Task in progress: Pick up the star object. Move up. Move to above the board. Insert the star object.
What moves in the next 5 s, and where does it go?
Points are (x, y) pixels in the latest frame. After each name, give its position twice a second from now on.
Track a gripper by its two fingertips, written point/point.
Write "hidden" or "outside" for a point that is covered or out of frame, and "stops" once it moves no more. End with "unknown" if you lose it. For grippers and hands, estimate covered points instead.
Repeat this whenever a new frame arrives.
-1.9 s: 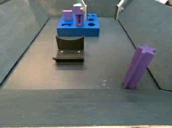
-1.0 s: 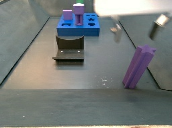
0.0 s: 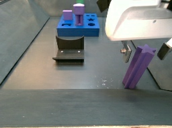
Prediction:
purple star peg: (138, 67) (139, 67) (140, 67) (140, 67) (140, 64) (144, 56) (151, 43) (161, 29) (170, 13) (164, 1) (138, 0)
gripper: (127, 60)/(158, 58) (128, 63)/(158, 61) (137, 62)/(150, 61) (137, 62)/(150, 61) (137, 58)/(150, 57) (141, 50)/(156, 49) (147, 36)/(162, 36) (166, 12)/outside outside outside outside

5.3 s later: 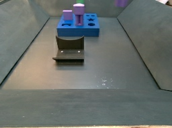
purple star peg: (123, 0) hidden hidden hidden hidden (91, 0) (89, 3) (90, 7) (91, 8) stops

